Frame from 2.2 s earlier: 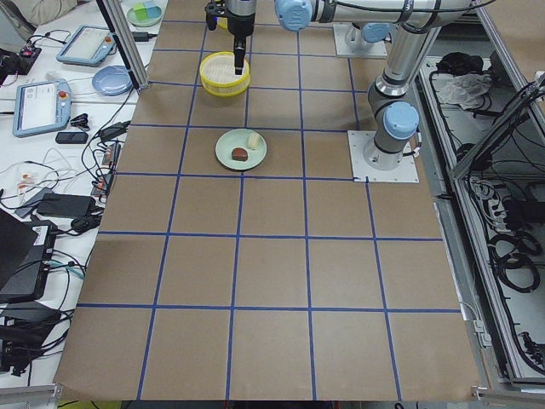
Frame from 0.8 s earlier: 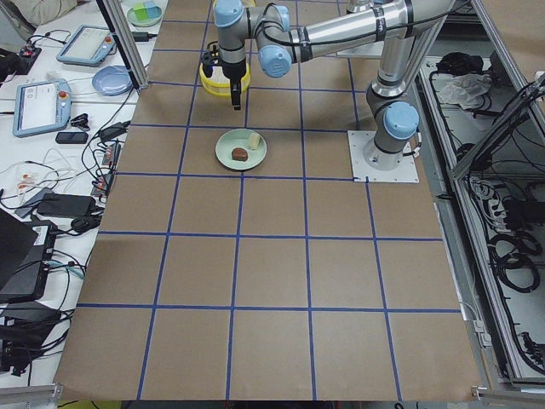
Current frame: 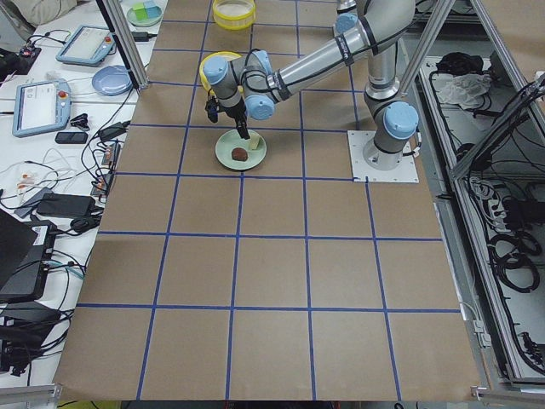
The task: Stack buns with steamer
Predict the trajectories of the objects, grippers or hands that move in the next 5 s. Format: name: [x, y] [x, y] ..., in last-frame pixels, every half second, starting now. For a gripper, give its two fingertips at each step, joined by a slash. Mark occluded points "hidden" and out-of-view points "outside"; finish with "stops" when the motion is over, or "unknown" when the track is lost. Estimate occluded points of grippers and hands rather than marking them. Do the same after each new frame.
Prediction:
pale cream bun: [254, 141] [254, 141] [249, 139] [240, 129] [224, 97] [219, 77] [221, 72] hidden hidden hidden hidden
yellow steamer tier: [233, 13] [234, 13] [236, 13] [238, 12] [238, 6] [237, 3] [236, 5] [235, 8] [234, 11] [230, 23] [225, 40]
robot's left gripper: [248, 138]/[245, 121] [252, 146]/[249, 129] [252, 146]/[250, 138] [235, 135]/[235, 133] [216, 101]/[216, 99] [215, 70]/[215, 68] [221, 74]/[222, 73] [221, 78]/[222, 70] [210, 78]/[213, 59] [209, 109]/[214, 90] [225, 142]/[228, 122]
robot's right gripper: outside [239, 2]/outside [241, 5]/[242, 1] [241, 3]/[242, 2] outside outside outside outside [237, 1]/outside [237, 14]/[238, 13] [233, 34]/[234, 33]

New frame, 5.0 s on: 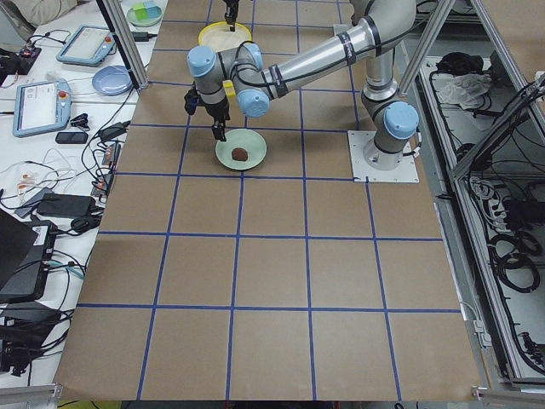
brown bun: [240, 154] [240, 154] [240, 154] [238, 153] [231, 148] [223, 137] [218, 102] [213, 66] [213, 55] stops
yellow steamer tier: [225, 40] [223, 55] [223, 59] stops
robot's left gripper: [225, 142]/[228, 122] [236, 154]/[237, 135] [240, 160]/[241, 142] [241, 157]/[241, 151] [235, 156]/[235, 153] [222, 140]/[222, 138] [216, 101]/[216, 99] [214, 69]/[213, 67] [216, 53]/[216, 51] [216, 55]/[215, 53] [217, 61]/[214, 48]
robot's right gripper: [233, 34]/[234, 33] [232, 45]/[233, 44] [231, 48]/[232, 47] [231, 50]/[231, 49] [231, 49]/[231, 49] [231, 50]/[232, 49] [230, 51]/[233, 46] [232, 31]/[237, 20] [245, 1]/outside outside outside

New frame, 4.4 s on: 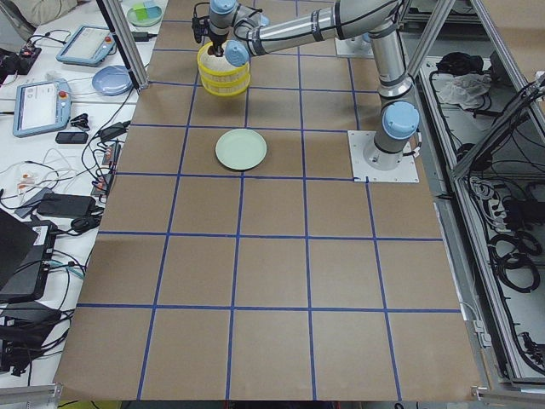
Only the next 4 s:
robot's left gripper: [216, 54]/[215, 52] [217, 61]/[215, 50] [216, 60]/[212, 39] [210, 66]/[208, 46] [218, 81]/[218, 63] [240, 86]/[239, 67] [245, 83]/[244, 64] stops

